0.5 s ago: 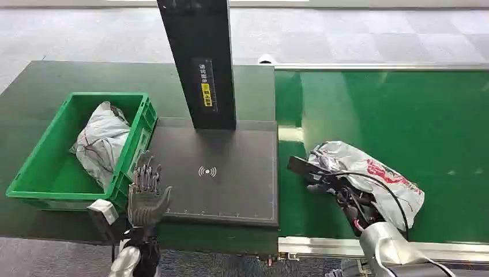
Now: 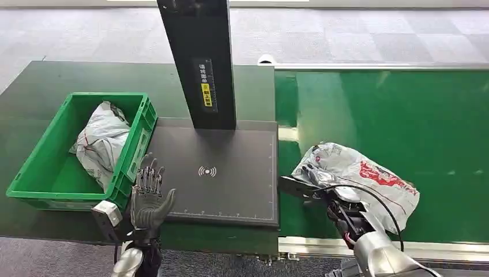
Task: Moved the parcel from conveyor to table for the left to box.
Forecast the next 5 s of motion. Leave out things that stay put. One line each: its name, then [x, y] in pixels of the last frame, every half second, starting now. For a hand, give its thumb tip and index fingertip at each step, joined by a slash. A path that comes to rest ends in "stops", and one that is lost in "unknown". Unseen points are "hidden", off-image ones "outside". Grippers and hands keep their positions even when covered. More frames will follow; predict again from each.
white plastic parcel with red print: [360, 184] [361, 185] [362, 187] [364, 189] [356, 190] [349, 191] [339, 174] [328, 146] [270, 153] [241, 155] [229, 168]
left robot hand: [173, 190]/[162, 168] [174, 191]/[162, 169] [175, 192]/[163, 171] [176, 194]/[164, 173] [174, 196]/[161, 175] [171, 199]/[158, 177] [167, 195]/[154, 172] [161, 187]/[147, 163] [149, 173]/[131, 154] [137, 168]/[117, 151] [134, 167]/[114, 150]
right robot hand: [304, 191]/[307, 166] [308, 191]/[314, 168] [311, 190]/[321, 170] [315, 189]/[328, 171] [315, 182]/[327, 165] [315, 176]/[325, 158] [316, 161]/[329, 139] [318, 142]/[335, 111] [252, 144]/[259, 106] [221, 143]/[223, 105] [216, 143]/[222, 101]

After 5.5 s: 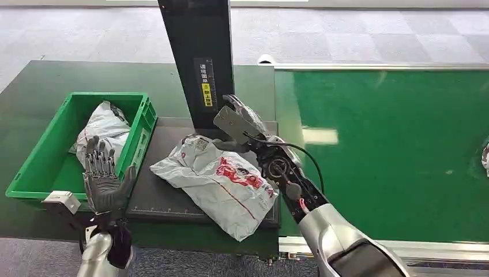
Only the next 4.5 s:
white plastic parcel with red print: [220, 184] [222, 184] [224, 184] [226, 186] [223, 185] [181, 159] [92, 109] [64, 96] [75, 106] [87, 117]
white parcel with black SF logo: [487, 158] [485, 159] [484, 156] [482, 154] [479, 152] [477, 153] [474, 153] [471, 154] [468, 155] [465, 156]
left robot hand: [133, 166]/[112, 149] [219, 186]/[191, 157] [243, 197]/[251, 161] [245, 195]/[248, 171] [240, 191]/[239, 172] [190, 156]/[184, 135] [109, 101]/[90, 77] [84, 81]/[54, 55] [96, 85]/[58, 57] [109, 89]/[62, 60]
right robot hand: [215, 144]/[226, 96] [285, 120]/[333, 73] [335, 148]/[396, 106] [340, 153]/[400, 114] [343, 157]/[403, 118] [344, 160]/[403, 123] [344, 167]/[399, 134] [341, 169]/[394, 138] [335, 168]/[387, 136] [330, 167]/[380, 135]

